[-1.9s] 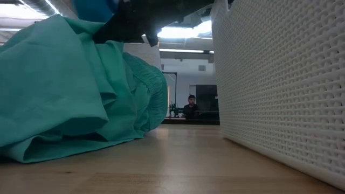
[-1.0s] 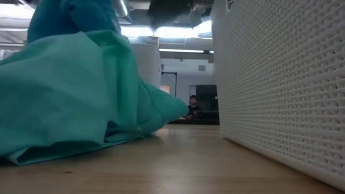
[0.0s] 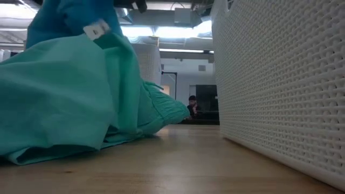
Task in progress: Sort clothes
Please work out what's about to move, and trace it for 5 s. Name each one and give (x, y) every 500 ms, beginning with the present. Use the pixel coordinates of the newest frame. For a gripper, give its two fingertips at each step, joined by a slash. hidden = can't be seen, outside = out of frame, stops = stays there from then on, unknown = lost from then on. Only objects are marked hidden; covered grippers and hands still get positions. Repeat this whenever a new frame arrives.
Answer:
left gripper: outside outside outside outside outside outside outside (82, 9)/(73, 11) (71, 4)/(61, 7) (61, 11)/(52, 14) (65, 29)/(53, 31)

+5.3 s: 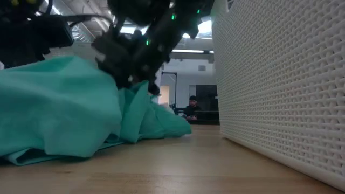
green shorts: (73, 112) (70, 119) (78, 100) (87, 81) (134, 43) (181, 4) hidden hidden (245, 4) (251, 10) (258, 19)
left gripper: (73, 41)/(59, 43) (81, 51)/(67, 52) (80, 41)/(67, 43) (79, 31)/(67, 34) (86, 37)/(74, 39) (89, 38)/(76, 40) (89, 38)/(77, 40) (90, 39)/(78, 41) (91, 40)/(78, 42) (91, 41)/(79, 43) (90, 45)/(78, 47)
right gripper: (108, 110)/(128, 110) (107, 124)/(118, 122) outside outside outside outside outside outside outside outside outside

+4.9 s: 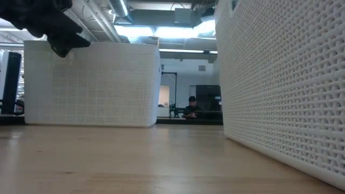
green shorts: (256, 16) (267, 32) stops
left gripper: (91, 44)/(78, 46) (90, 48)/(78, 50) (91, 46)/(79, 48) (92, 44)/(79, 46) (93, 45)/(80, 46) (94, 45)/(81, 47) (94, 43)/(82, 45) (85, 32)/(74, 36) (64, 23)/(57, 28) (70, 29)/(62, 33) (73, 31)/(64, 35)

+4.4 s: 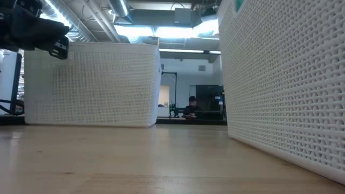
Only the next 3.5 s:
left gripper: (69, 29)/(61, 33) (72, 31)/(64, 34) (75, 32)/(66, 36) (78, 34)/(69, 37) stops

